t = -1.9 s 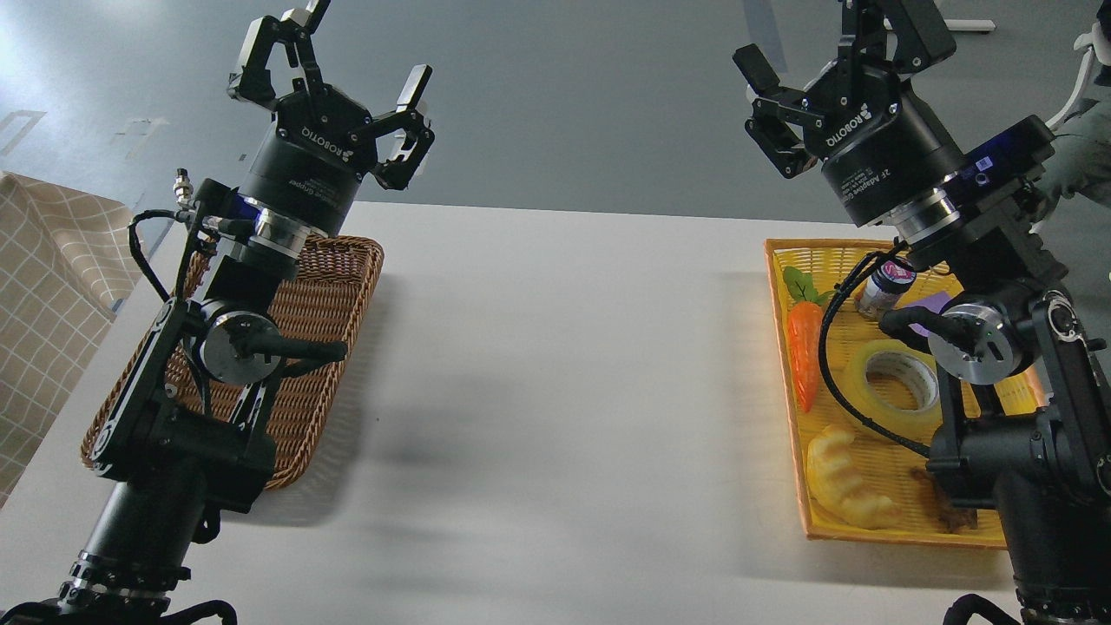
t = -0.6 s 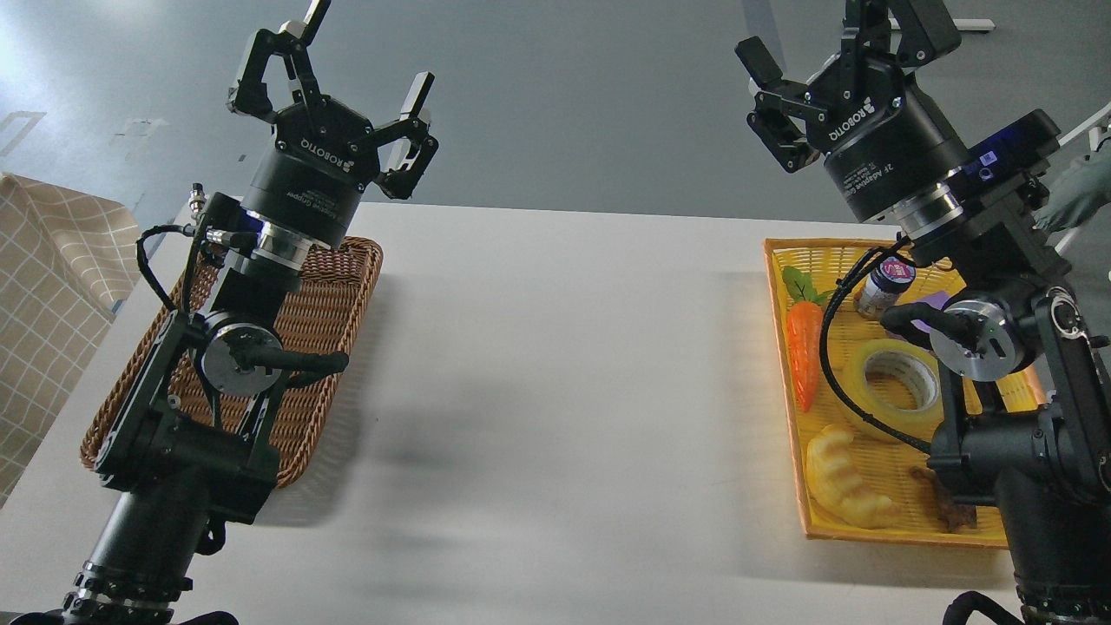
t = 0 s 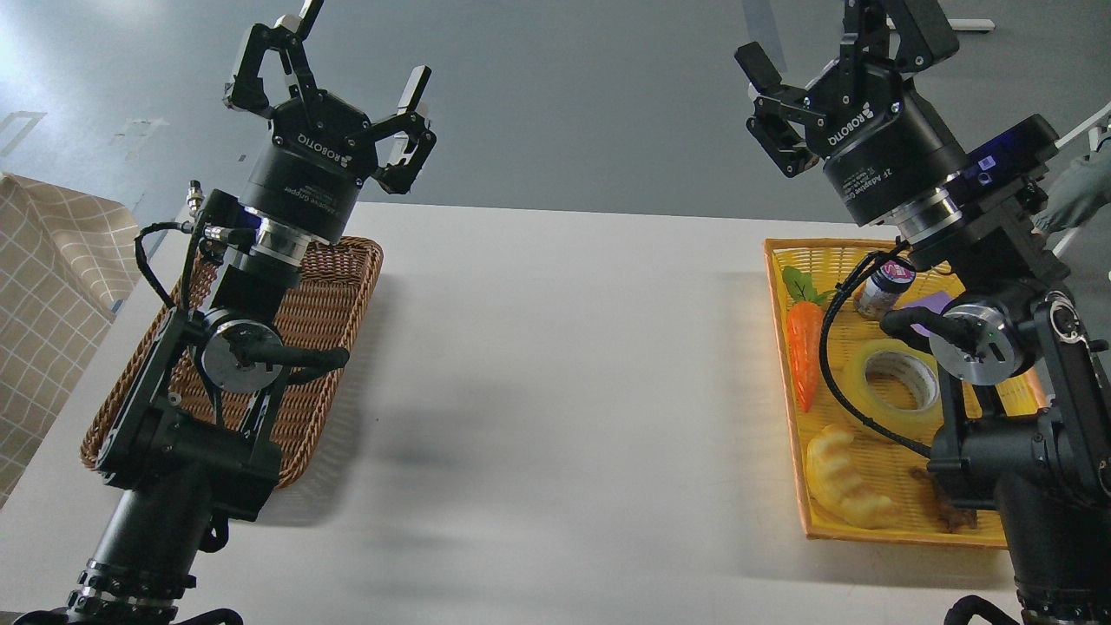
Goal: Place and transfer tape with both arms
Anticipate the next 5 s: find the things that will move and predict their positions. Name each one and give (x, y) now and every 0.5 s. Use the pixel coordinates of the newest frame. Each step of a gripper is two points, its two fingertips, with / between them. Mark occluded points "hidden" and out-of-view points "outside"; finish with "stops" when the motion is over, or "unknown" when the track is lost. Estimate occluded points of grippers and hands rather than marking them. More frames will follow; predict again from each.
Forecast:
robot's left gripper: outside/(415, 64) (329, 7)/(426, 72) (324, 7)/(422, 71) (322, 7)/(420, 71) (317, 1)/(416, 66) (324, 2)/(422, 69) (320, 7)/(419, 73) (319, 6)/(418, 72) (316, 12)/(415, 77) (312, 28)/(408, 92) (319, 37)/(412, 100)
robot's right gripper: outside/(748, 40) outside/(746, 23) outside/(746, 20) outside/(756, 12) outside outside outside (983, 8)/(1024, 50) (953, 127)/(1042, 118) (931, 208)/(1015, 193) (938, 324)/(1014, 334)

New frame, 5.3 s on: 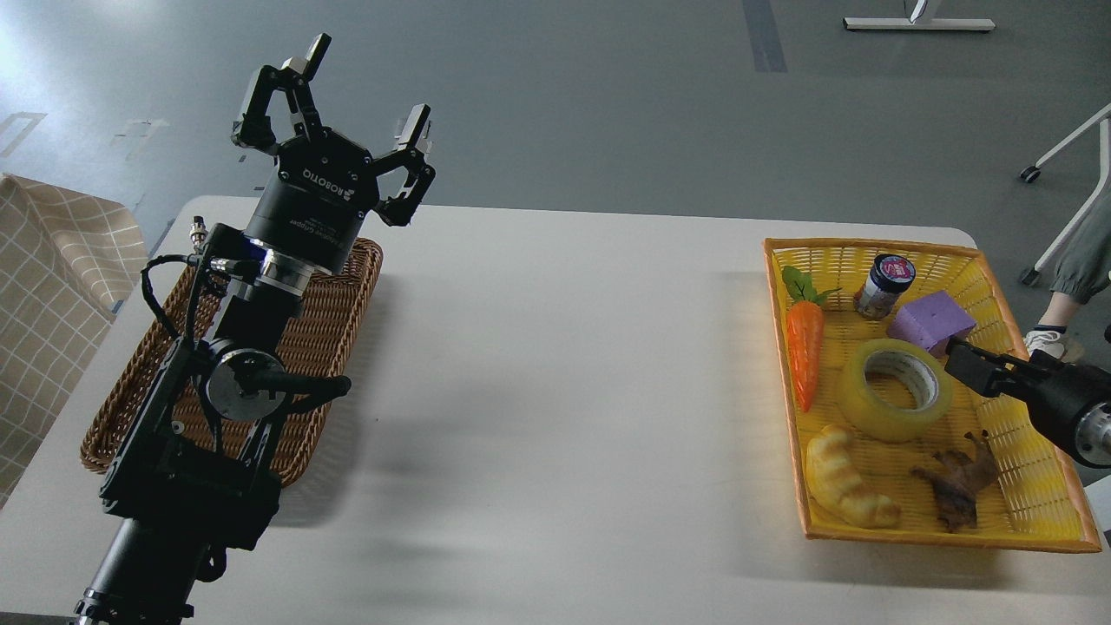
yellow tape roll: (896, 389) (896, 389) (896, 389) (895, 389) (894, 389) (891, 385) (888, 380) (883, 375) (875, 320) (844, 242) (702, 207)
robot's left gripper: (322, 39)/(415, 102) (316, 51)/(408, 112) (315, 52)/(407, 113) (314, 64)/(405, 123) (314, 64)/(405, 123) (314, 67)/(404, 127) stops
robot's right gripper: (949, 344)/(1025, 358) (927, 359)/(1000, 371) (915, 365)/(985, 374) (906, 376)/(972, 386) (905, 374)/(946, 379) (908, 376)/(934, 379) (910, 376)/(933, 379) (911, 372)/(920, 373) (897, 338)/(906, 339) (890, 227)/(900, 228) (714, 185)/(723, 184)

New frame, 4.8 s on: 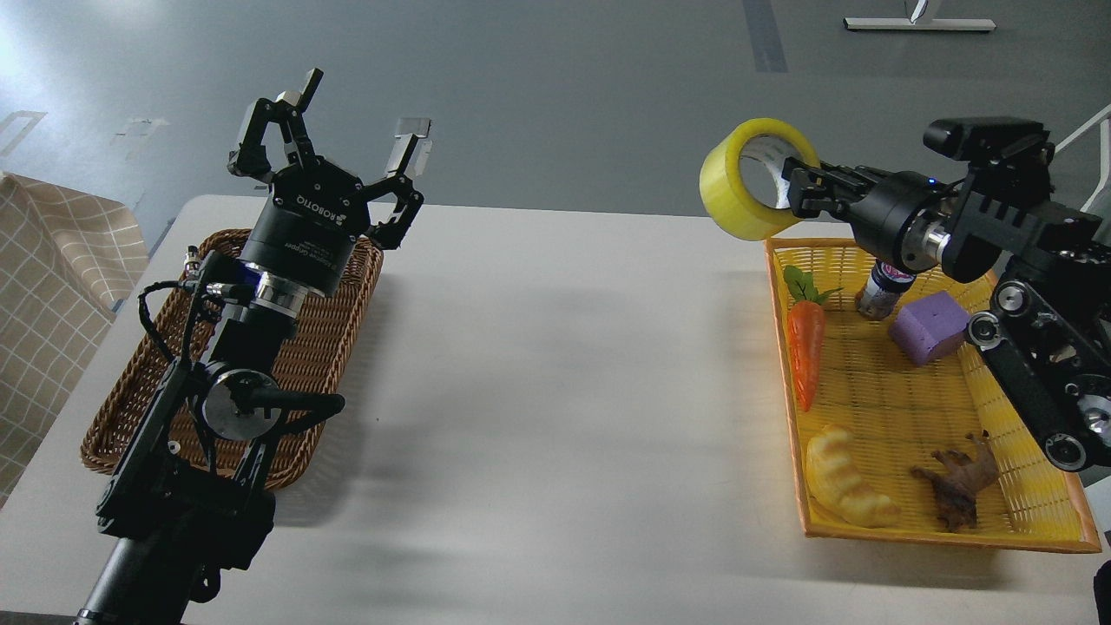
yellow tape roll: (759, 179) (575, 271) (558, 322) (569, 341) (587, 352) stops
robot's left gripper: (314, 74)/(402, 132) (314, 78)/(402, 136) (302, 76)/(391, 134) (300, 77)/(390, 134) (286, 83)/(375, 140) (288, 82)/(377, 140) (289, 78)/(378, 136) (287, 59)/(382, 118) (242, 34)/(352, 85) (328, 19)/(380, 94) outside/(458, 54)
robot's right gripper: (783, 169)/(793, 168) (599, 255)/(608, 252) (577, 306)/(588, 302) (584, 329)/(608, 322) (589, 352)/(641, 339) (559, 199)/(618, 206) outside/(648, 27) outside outside/(1029, 20) outside/(1012, 33) outside/(1025, 32)

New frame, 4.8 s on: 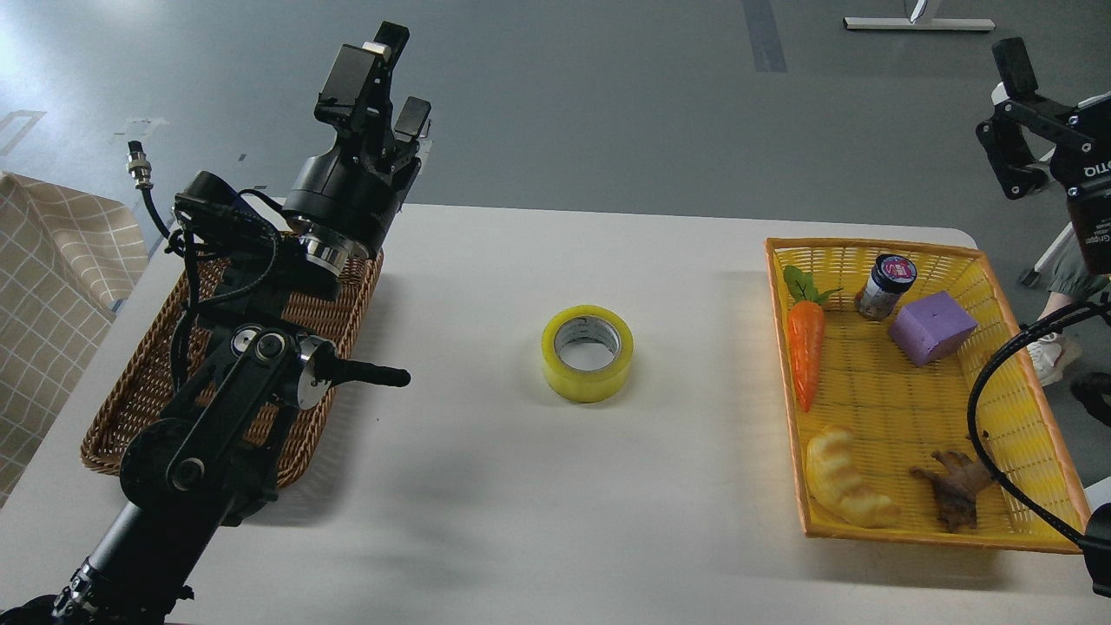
robot's left gripper: (397, 19)/(422, 90) (516, 89)/(471, 129) (546, 214)/(482, 220) (539, 294)/(477, 292) (557, 304)/(495, 293) (568, 316)/(506, 302) (588, 315)/(526, 301) (591, 335)/(530, 320) (591, 341)/(530, 325) (578, 344)/(520, 329) (552, 332)/(549, 331)
robot's right gripper: outside/(1017, 33) outside/(1031, 30) outside/(1040, 14) outside/(1037, 10) outside/(1040, 9) outside/(1036, 21) outside/(1030, 27) outside/(1024, 44) outside/(1022, 55) outside/(1019, 65) outside/(1015, 75)

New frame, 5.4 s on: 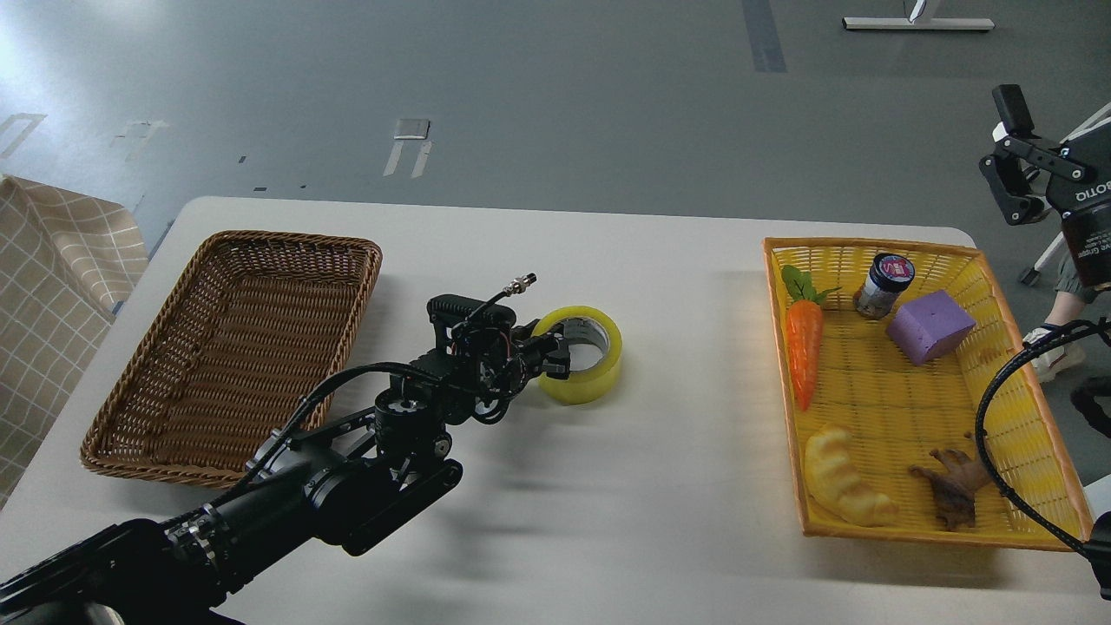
yellow tape roll: (576, 354) (578, 316) (491, 253) (342, 229) (268, 269) (239, 311) (243, 328) (258, 337) (267, 346) (271, 354) (271, 354)
robot's left gripper: (549, 334)/(549, 334) (559, 311)/(559, 311) (476, 224)/(476, 224) (290, 186)/(290, 186) (230, 251)/(230, 251) (209, 298)/(209, 298) (189, 312)/(189, 312) (239, 319)/(202, 316) (230, 320)/(163, 316) (183, 120)/(148, 161) outside/(328, 45)
robot's right gripper: outside/(1014, 80) outside/(1012, 85) outside/(1009, 84) outside/(1012, 86) outside/(1012, 87) outside/(1009, 96) outside/(1008, 96) outside/(1007, 102) outside/(1006, 102) outside/(1011, 90) outside/(1013, 35)

